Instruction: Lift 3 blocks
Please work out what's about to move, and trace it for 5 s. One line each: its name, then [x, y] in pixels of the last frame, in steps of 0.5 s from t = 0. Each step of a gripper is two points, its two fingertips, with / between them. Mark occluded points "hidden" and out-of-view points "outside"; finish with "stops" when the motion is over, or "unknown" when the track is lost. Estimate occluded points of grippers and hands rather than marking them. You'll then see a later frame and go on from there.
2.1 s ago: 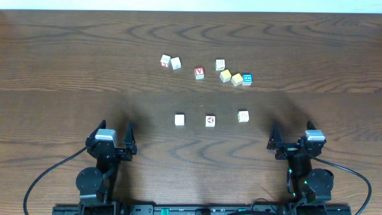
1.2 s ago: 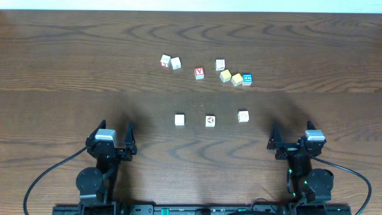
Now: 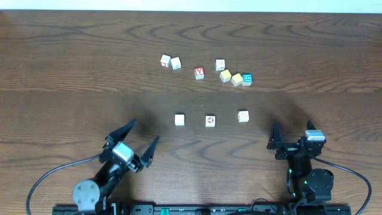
robot's left gripper: [135, 119]/[157, 134] [124, 110]/[149, 124] [134, 115]/[154, 114] [138, 124]/[166, 118] [160, 117]/[185, 119] [169, 120]/[189, 122] [173, 119]/[186, 119] [178, 119]/[192, 119] [178, 121]/[188, 121] [183, 124]/[191, 124] [194, 122]/[202, 122]

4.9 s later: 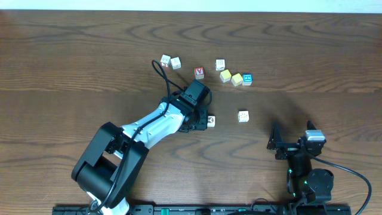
white block with faint drawing: [243, 116] [243, 116] [243, 116] [243, 116] [243, 116] [243, 116] [243, 116] [243, 116] [243, 116] [235, 119] [225, 123]
robot's left gripper: [194, 122]/[202, 123] [193, 121]/[204, 122] [184, 113]/[198, 113] [133, 111]/[154, 102] [114, 116]/[136, 103] stops
robot's right gripper: [275, 122]/[306, 122] [275, 122]/[306, 122] [275, 122]/[306, 122] [275, 122]/[306, 122] [267, 123]/[288, 115] [285, 121]/[307, 111] [262, 87]/[286, 91] [237, 104]/[259, 105] [237, 115]/[252, 114] [234, 117]/[241, 117] [219, 124]/[225, 124]

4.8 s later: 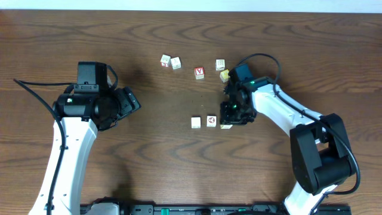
robot's left gripper: [112, 117]/[135, 103] [112, 117]/[135, 103] [112, 117]/[135, 103] [112, 117]/[135, 103] [113, 113]/[135, 99] [140, 122]/[148, 115] [166, 128]/[166, 127] [172, 129]/[172, 128] [179, 127]/[179, 127] [182, 123]/[182, 122] [187, 125]/[187, 124]
robot's right gripper: [221, 123]/[228, 123] [219, 123]/[226, 123] [217, 120]/[227, 121] [218, 108]/[233, 109] [239, 115]/[240, 115] [239, 115]/[239, 115] [232, 118]/[232, 118] [231, 122]/[231, 122] stops

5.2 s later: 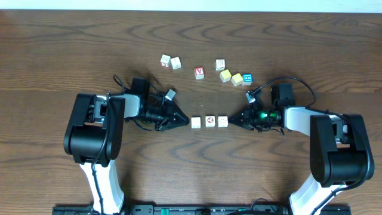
robot's left gripper: [187, 122]/[188, 122] [189, 123]/[190, 122] [191, 124]/[191, 123] [193, 124]/[194, 123] stops

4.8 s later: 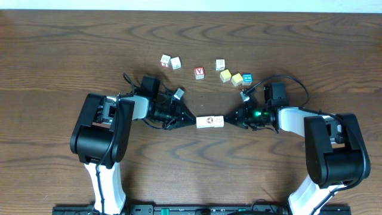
robot's left gripper: [196, 122]/[196, 121] [196, 122]/[196, 122] [195, 122]/[196, 122] [195, 122]/[196, 122] [195, 121]/[195, 121] [192, 125]/[192, 125] [182, 126]/[183, 126] [178, 129]/[179, 129] [184, 124]/[185, 124] [186, 123]/[187, 123] [189, 124]/[190, 124]
robot's right gripper: [223, 118]/[223, 118] [223, 117]/[223, 117] [222, 115]/[222, 115] [222, 115]/[222, 115] [222, 117]/[222, 117] [221, 122]/[221, 122] [227, 127]/[227, 127] [225, 125]/[225, 125] stops

